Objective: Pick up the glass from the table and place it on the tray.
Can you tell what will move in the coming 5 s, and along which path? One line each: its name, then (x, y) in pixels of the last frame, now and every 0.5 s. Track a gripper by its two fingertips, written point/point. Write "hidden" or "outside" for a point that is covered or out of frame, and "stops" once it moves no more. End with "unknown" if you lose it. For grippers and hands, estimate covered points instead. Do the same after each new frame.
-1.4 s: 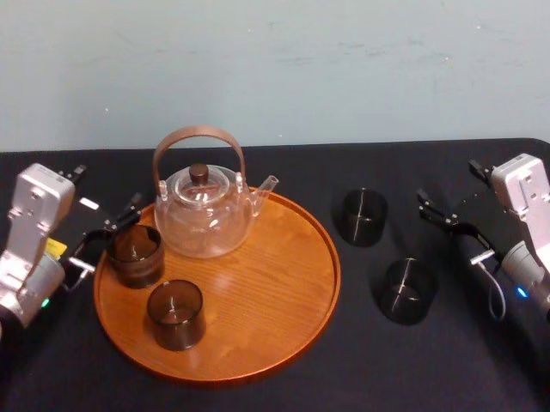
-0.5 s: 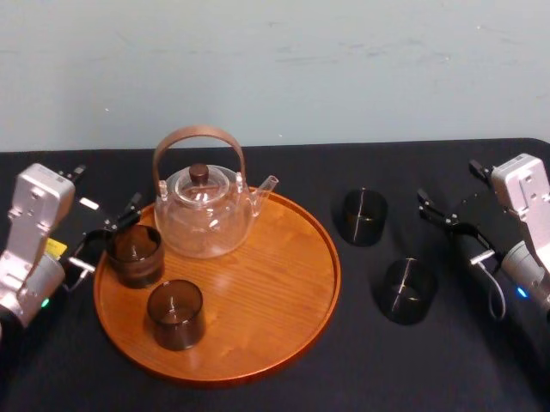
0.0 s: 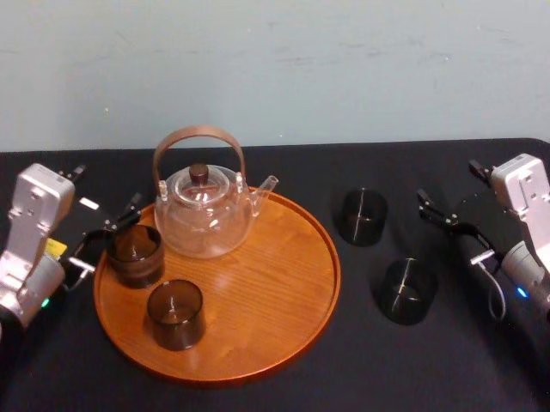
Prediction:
robot's right gripper: (423, 189)/(472, 164) (423, 188)/(472, 163) (430, 200)/(478, 176) (439, 229)/(485, 204) (445, 267)/(488, 238) (426, 298)/(464, 261) (421, 307)/(458, 270) (413, 308)/(450, 274) (405, 301)/(441, 268) (395, 295)/(430, 262) (391, 296)/(425, 263)

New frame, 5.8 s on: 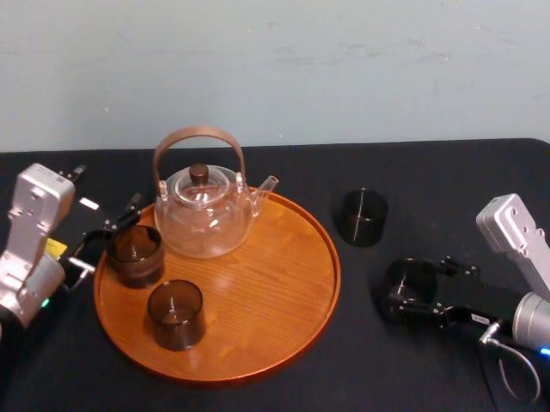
dark tinted glass: (408, 291) (407, 275) (403, 255) (357, 245) (312, 256) (278, 273) (266, 292) (266, 304) stops
robot's right gripper: (393, 293)/(424, 263) (394, 291)/(425, 262) (387, 259)/(418, 228) (345, 249)/(372, 212) (291, 259)/(315, 219) (263, 282)/(284, 240) (252, 301)/(271, 259) (253, 312)/(273, 271) (255, 315)/(275, 274) (255, 318)/(277, 272) (261, 315)/(281, 269)

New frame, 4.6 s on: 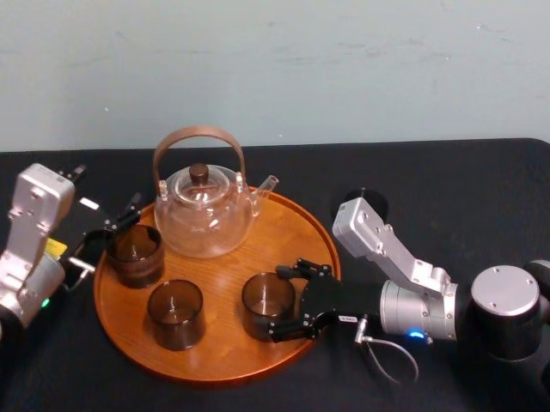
robot's right gripper: (255, 317)/(277, 272) (267, 316)/(287, 269) (312, 322)/(331, 273) (364, 294)/(390, 250) (388, 252)/(423, 222) (383, 244)/(419, 217) (371, 231)/(407, 206) (359, 224)/(396, 200) (351, 221)/(387, 198) (346, 218)/(381, 195) (345, 219)/(380, 196)

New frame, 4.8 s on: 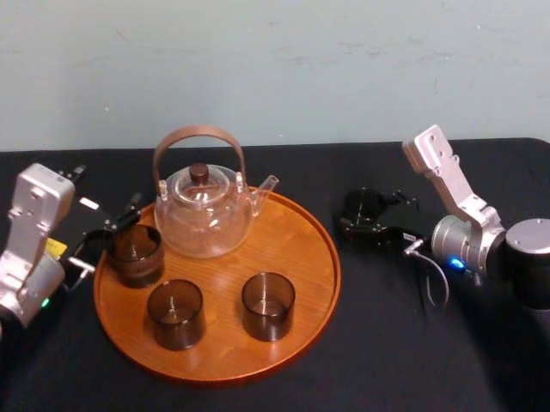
dark tinted glass: (363, 217) (363, 211) (363, 206) (358, 198) (328, 192) (301, 208) (295, 225) (294, 235) (295, 241) stops
robot's right gripper: (344, 220)/(380, 196) (346, 218)/(378, 197) (348, 218)/(380, 197) (343, 198)/(375, 174) (310, 195)/(339, 165) (282, 215)/(309, 184) (278, 231)/(303, 201) (277, 243)/(302, 212) (278, 247)/(303, 217) stops

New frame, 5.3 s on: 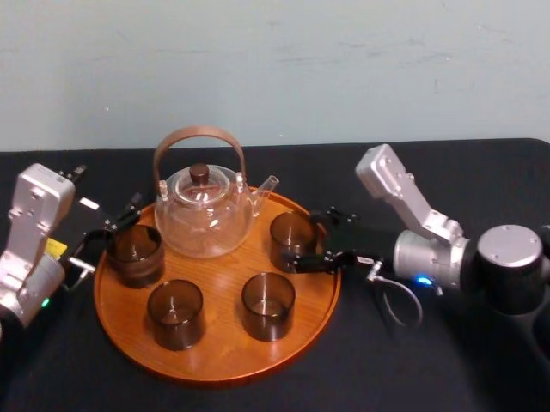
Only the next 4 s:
robot's right gripper: (284, 250)/(310, 215) (318, 253)/(344, 214) (367, 211)/(403, 178) (389, 190)/(434, 167) (390, 196)/(435, 174) stops

